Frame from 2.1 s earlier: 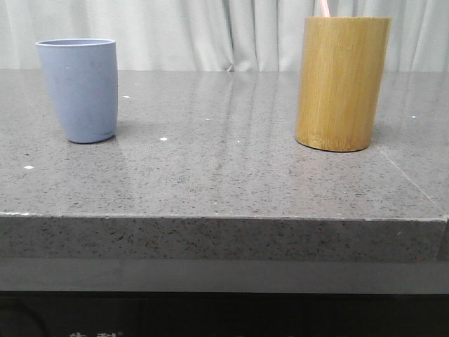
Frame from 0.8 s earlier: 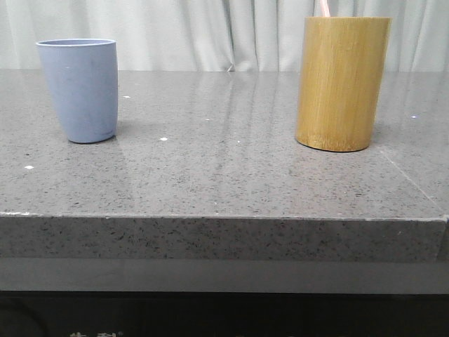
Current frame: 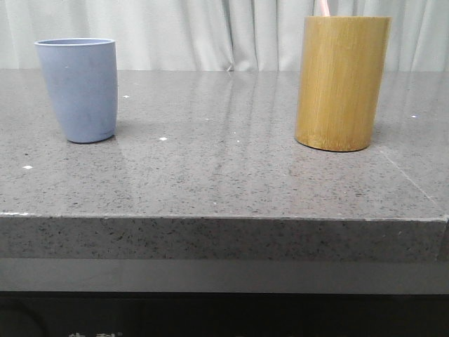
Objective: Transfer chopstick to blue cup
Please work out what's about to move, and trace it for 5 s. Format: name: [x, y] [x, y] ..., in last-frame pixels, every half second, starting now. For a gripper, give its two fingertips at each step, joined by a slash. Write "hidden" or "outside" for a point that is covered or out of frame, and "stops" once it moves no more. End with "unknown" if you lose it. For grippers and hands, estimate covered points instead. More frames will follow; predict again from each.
blue cup: [81, 91] [81, 91] [81, 91] [81, 91] [81, 91] [81, 91] [85, 86] [154, 72] [211, 71] [228, 83] [230, 95]
black gripper: outside outside outside outside outside [89, 72]/[142, 75] [104, 70]/[129, 72] [176, 53]/[192, 52] [235, 52]/[250, 49] [251, 65]/[266, 62] [246, 65]/[267, 61]

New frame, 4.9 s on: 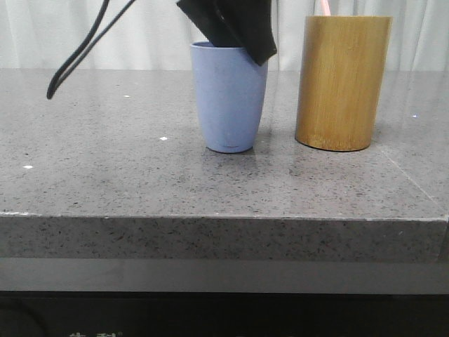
pink chopstick: [334, 49] [334, 49] [334, 49] [334, 49] [334, 49] [334, 49] [334, 49] [334, 46] [337, 34] hidden hidden

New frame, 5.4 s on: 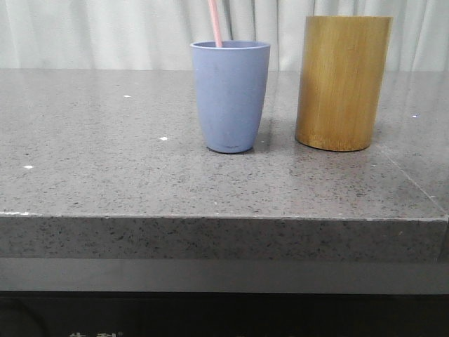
pink chopstick: [217, 37] [210, 49] stops

